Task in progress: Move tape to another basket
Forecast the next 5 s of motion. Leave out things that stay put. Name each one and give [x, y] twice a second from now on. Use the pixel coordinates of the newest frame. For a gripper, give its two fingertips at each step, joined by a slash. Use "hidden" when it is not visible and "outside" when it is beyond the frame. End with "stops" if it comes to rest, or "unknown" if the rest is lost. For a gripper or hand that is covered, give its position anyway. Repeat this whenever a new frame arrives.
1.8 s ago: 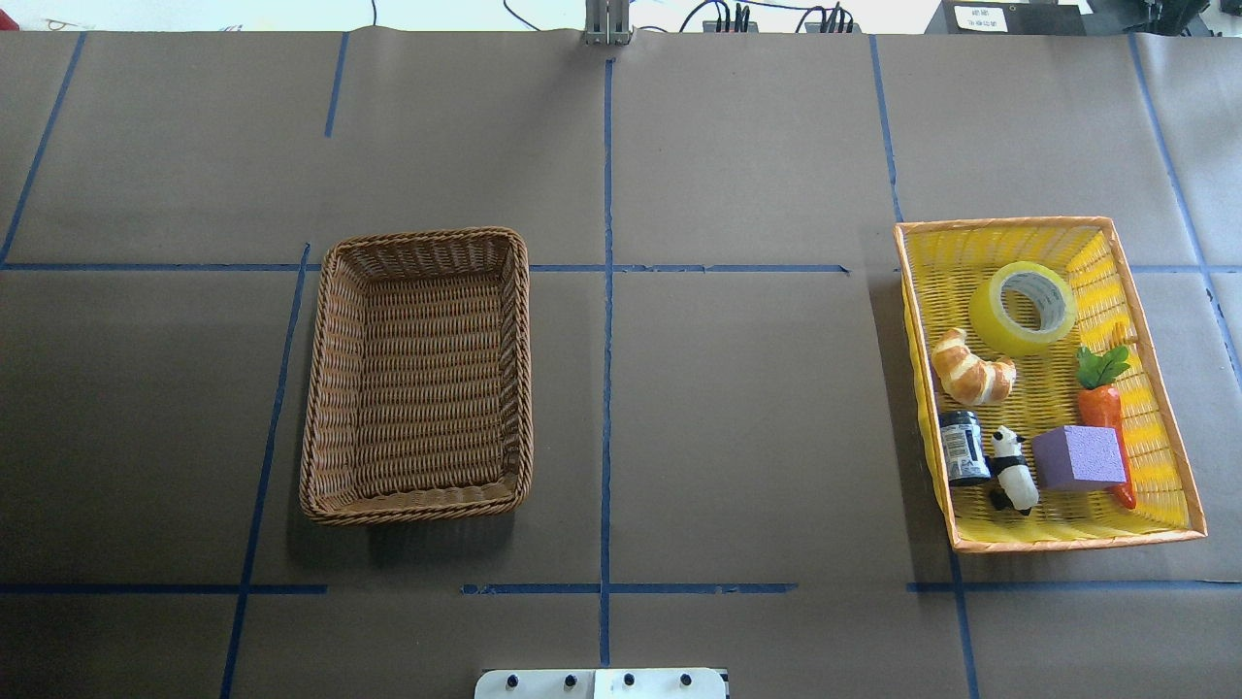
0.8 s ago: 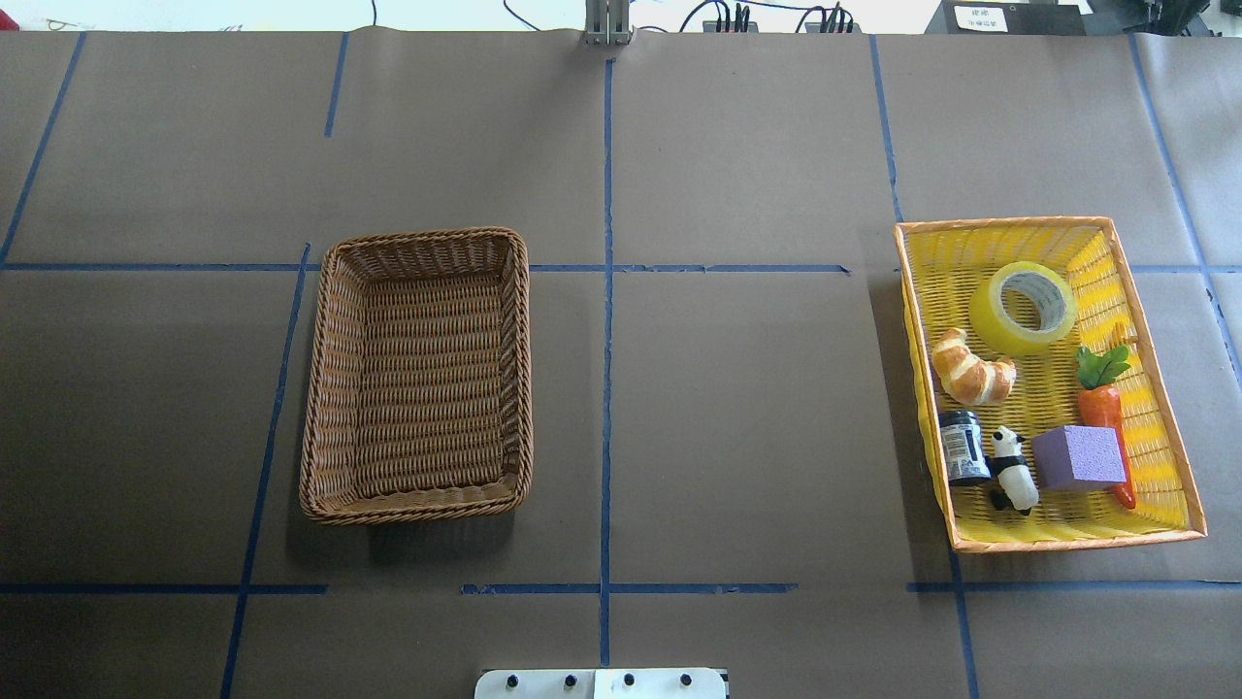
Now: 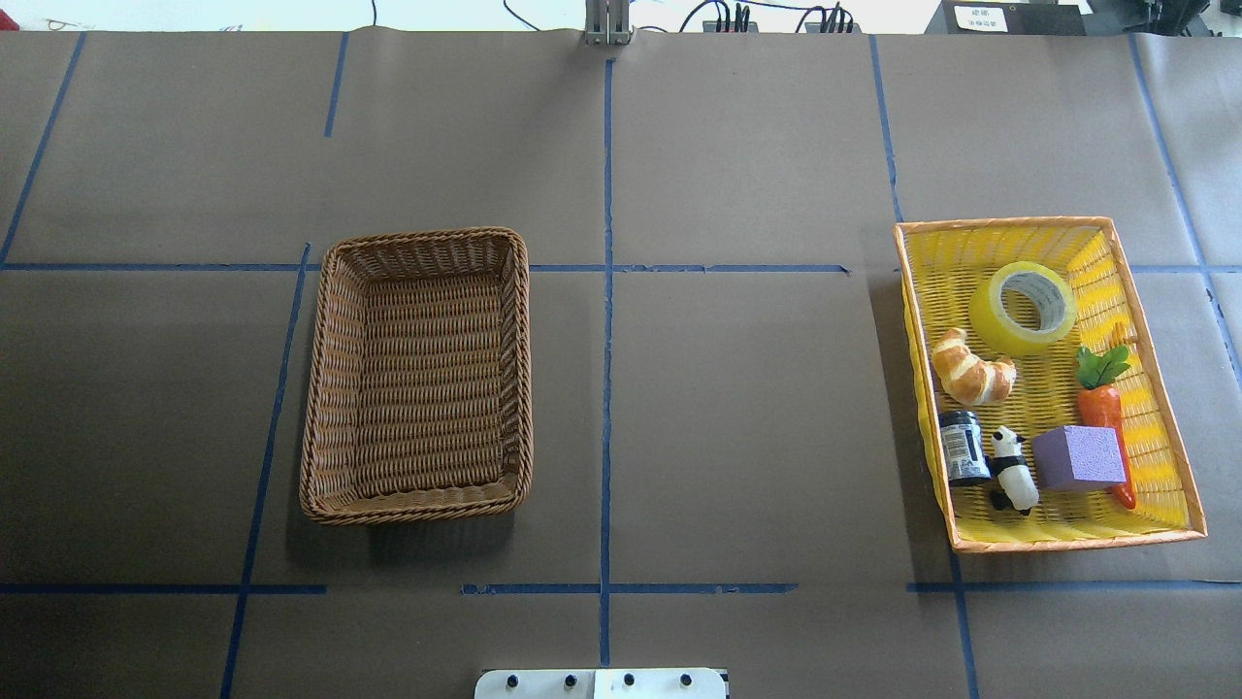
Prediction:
yellow tape roll: [1023, 307] [1023, 307] [1023, 307] [1023, 307] [1023, 307] [1023, 307] [1024, 302] [1029, 289] [1034, 276] [1036, 227] [965, 213]
robot's right gripper: outside outside outside [1097, 271]/[1165, 272] [1046, 296]/[1113, 296] [1035, 304]/[1101, 304] [1026, 307]/[1090, 307] [1039, 310]/[1065, 310] [1058, 290]/[1072, 290] [1070, 234]/[1083, 236] [978, 220]/[991, 224]

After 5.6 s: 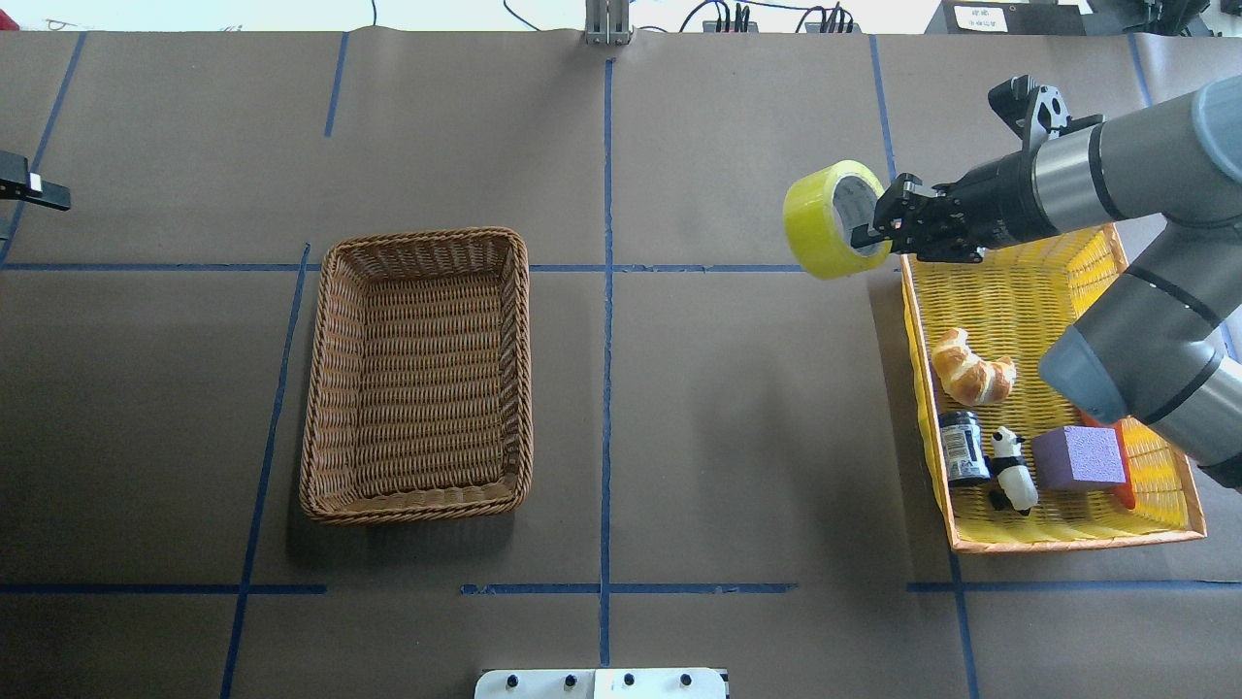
yellow tape roll: [836, 219] [769, 266] [702, 312] [639, 391] [586, 448] [566, 459] [554, 461] [540, 465] [517, 470] [509, 465] [506, 453]
robot's left gripper: [8, 228]/[65, 202] [127, 266]/[163, 222] [218, 278]/[234, 210] [339, 335]/[345, 245] [397, 365]/[407, 267] [456, 390]/[455, 283] [478, 412]/[468, 298] [496, 429]/[485, 316] [507, 446]/[499, 333] [517, 464]/[512, 353] [533, 447]/[533, 383]
robot's right gripper: [856, 243]/[867, 250] [767, 293]/[775, 302] [709, 335]/[716, 346] [648, 418]/[654, 428] [593, 478]/[601, 487] [574, 482]/[582, 492] [566, 479]/[573, 489] [550, 488]/[558, 498] [531, 493]/[539, 503] [523, 493]/[531, 503] [514, 477]/[536, 506]

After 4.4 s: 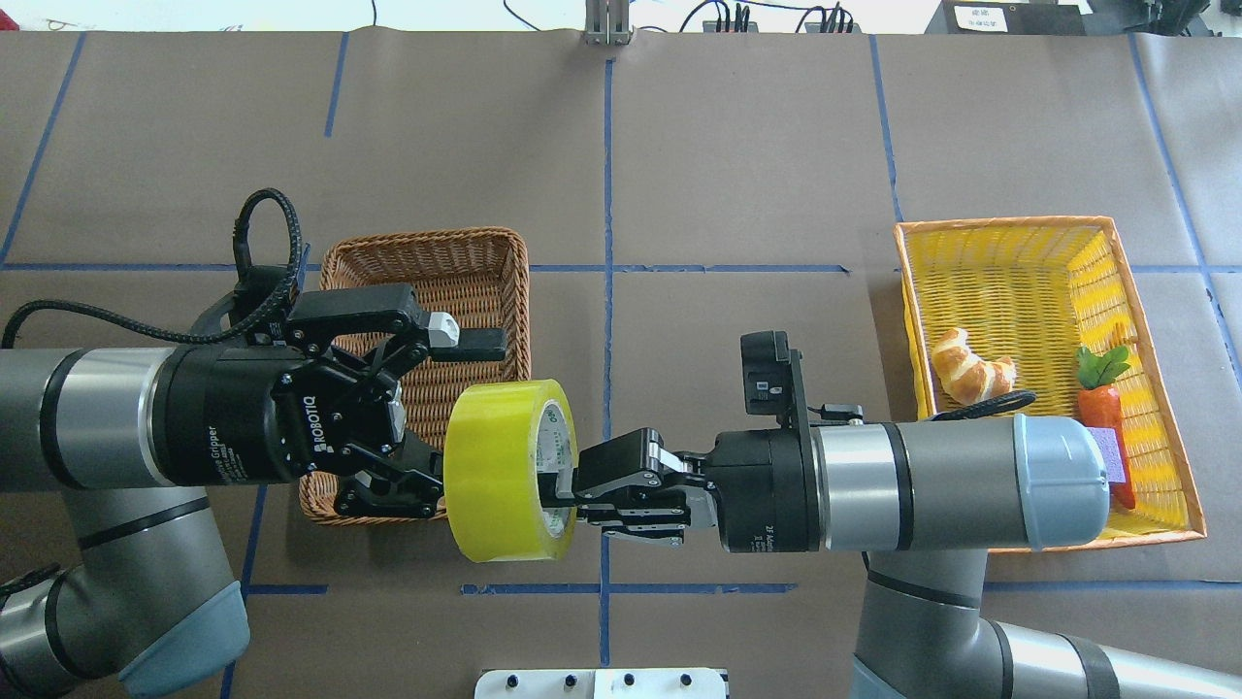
yellow tape roll: [510, 470] [507, 451] [506, 478] [483, 473] [432, 392] [428, 384] [424, 375] [419, 367] [426, 368] [434, 368] [439, 369]
robot's left gripper: [514, 461]/[509, 348] [527, 457]/[525, 368] [534, 420]/[534, 420] [512, 423]/[512, 423] [464, 339]/[464, 338] [491, 340]/[491, 339] [470, 347]/[470, 347] [467, 354]/[467, 354] [465, 360]/[465, 360] [420, 355]/[474, 350] [332, 319]/[407, 322]
robot's right gripper: [524, 493]/[532, 503] [519, 486]/[528, 498] [517, 469]/[551, 519] [520, 467]/[554, 518] [574, 387]/[609, 439] [670, 280]/[726, 315] [780, 252]/[854, 265] [898, 238]/[981, 227] [975, 210]/[1060, 195] [989, 204]/[1075, 190] [1035, 204]/[1117, 187]

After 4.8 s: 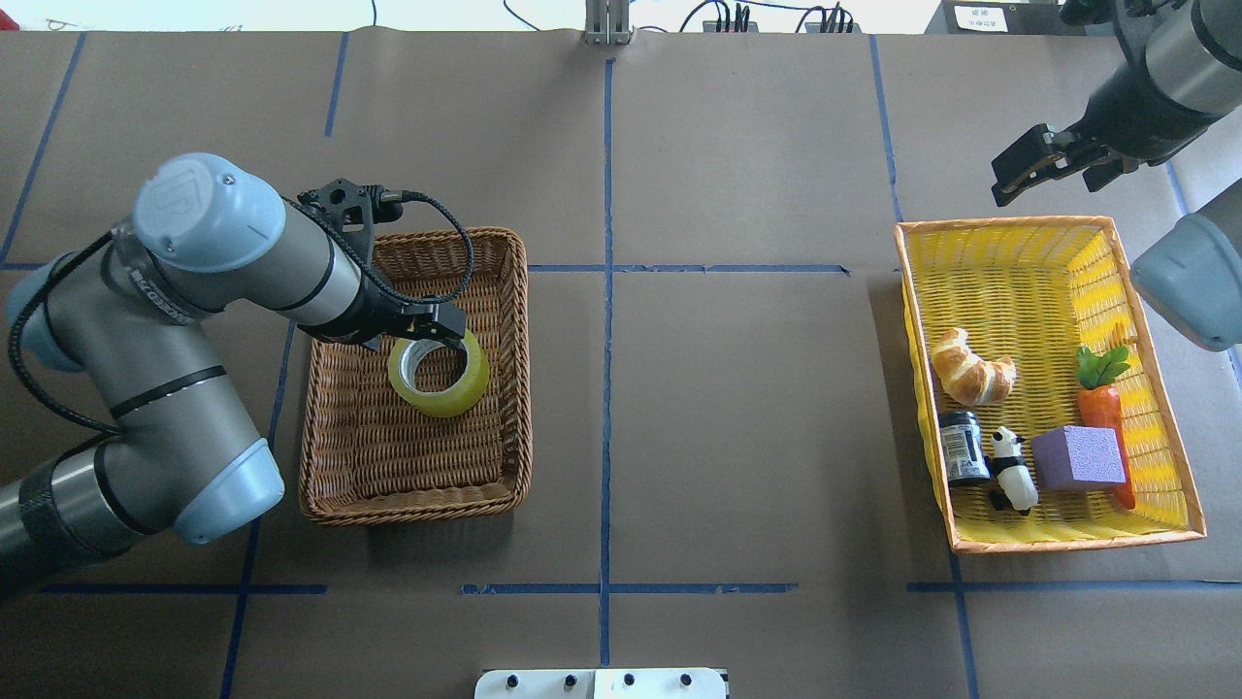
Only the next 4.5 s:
robot's left gripper: [382, 343]/[455, 341] [214, 275]/[290, 282] outside/[31, 251] outside outside stops
robot's right gripper: [1006, 202]/[1090, 187] [1109, 210]/[1187, 191] outside outside outside outside outside outside stops

